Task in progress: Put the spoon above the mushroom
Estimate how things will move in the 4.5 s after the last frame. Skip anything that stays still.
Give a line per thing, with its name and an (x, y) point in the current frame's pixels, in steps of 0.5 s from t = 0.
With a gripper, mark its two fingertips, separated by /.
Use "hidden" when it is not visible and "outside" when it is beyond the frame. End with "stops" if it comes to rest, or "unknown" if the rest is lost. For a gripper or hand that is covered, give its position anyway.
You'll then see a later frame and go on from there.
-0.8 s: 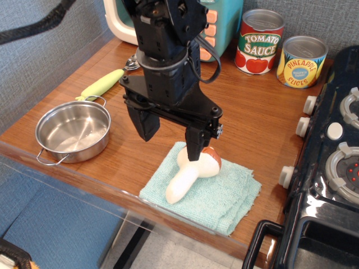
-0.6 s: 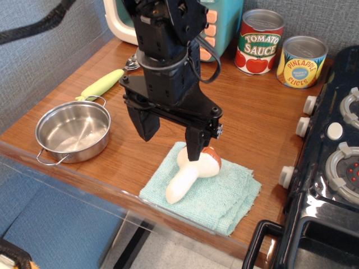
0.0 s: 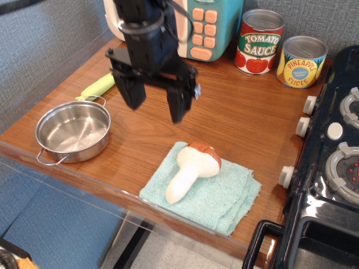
spoon with yellow-green handle: (110, 79) (110, 79) (110, 79) (110, 79) (111, 79) (101, 70) (119, 49) (168, 74) (217, 102) (245, 118)
small steel pot: (73, 132) (73, 132) (73, 132) (73, 132) (73, 132) (71, 127) (57, 122) (62, 120) (66, 119) (66, 119)
black robot gripper: (135, 108)/(177, 122) (108, 75)/(142, 87) (104, 77)/(133, 89) (99, 80)/(123, 91) (101, 83)/(114, 91) (92, 75)/(106, 81) (109, 54)/(124, 62) (158, 80)/(174, 87) (205, 109)/(222, 117) (232, 124)/(249, 133)

